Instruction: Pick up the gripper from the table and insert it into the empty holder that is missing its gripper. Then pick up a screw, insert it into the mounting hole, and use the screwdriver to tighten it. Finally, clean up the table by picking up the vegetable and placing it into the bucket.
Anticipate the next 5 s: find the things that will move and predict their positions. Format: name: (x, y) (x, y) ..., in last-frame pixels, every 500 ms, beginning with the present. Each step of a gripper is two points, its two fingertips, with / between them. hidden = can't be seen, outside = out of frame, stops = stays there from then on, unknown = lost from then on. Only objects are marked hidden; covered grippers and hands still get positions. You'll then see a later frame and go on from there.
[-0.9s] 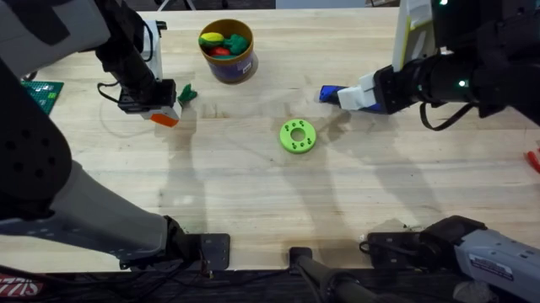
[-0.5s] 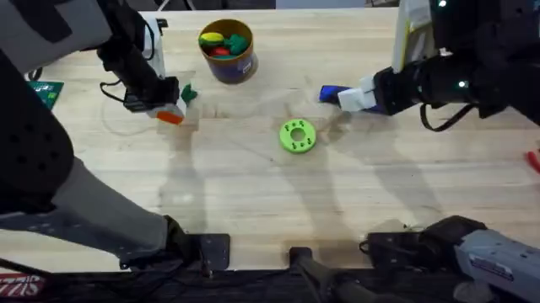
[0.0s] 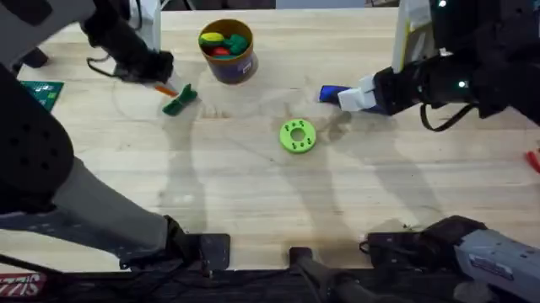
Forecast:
green toy vegetable: (180, 100) (180, 100) (180, 100) (180, 100) (178, 89) (183, 31) (233, 29) (237, 40) stops
left gripper: (175, 95)/(145, 70) (189, 100)/(155, 77) (201, 115)/(171, 91) (194, 105)/(181, 96) (186, 93)/(175, 85) (190, 37)/(178, 29) (236, 35)/(224, 26) (248, 44)/(212, 24) (235, 17)/(186, 3) (230, 46)/(180, 23) (226, 63)/(175, 35)
right gripper: (341, 103)/(385, 79) (341, 103)/(385, 79) (341, 103)/(385, 79) (341, 103)/(385, 79) (341, 103)/(385, 79) (341, 103)/(385, 79) (341, 103)/(385, 79) (340, 102)/(385, 78) (355, 68)/(408, 48) (360, 65)/(414, 45) (364, 63)/(418, 43)

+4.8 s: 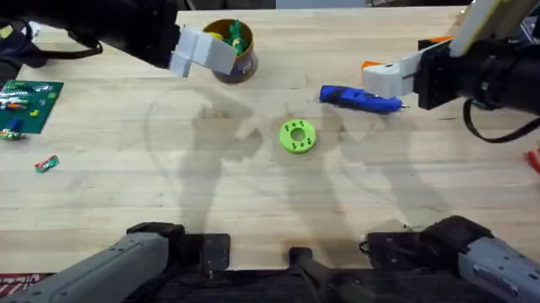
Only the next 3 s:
left gripper: (226, 63)/(175, 35) (226, 63)/(175, 35) (226, 63)/(175, 35) (225, 67)/(173, 40) (222, 73)/(168, 48) (219, 78)/(163, 59) (210, 86)/(155, 72)
right gripper: (364, 63)/(418, 43) (364, 63)/(418, 43) (364, 63)/(418, 43) (369, 67)/(424, 49) (379, 73)/(432, 59) (388, 82)/(440, 70) (394, 89)/(445, 81)

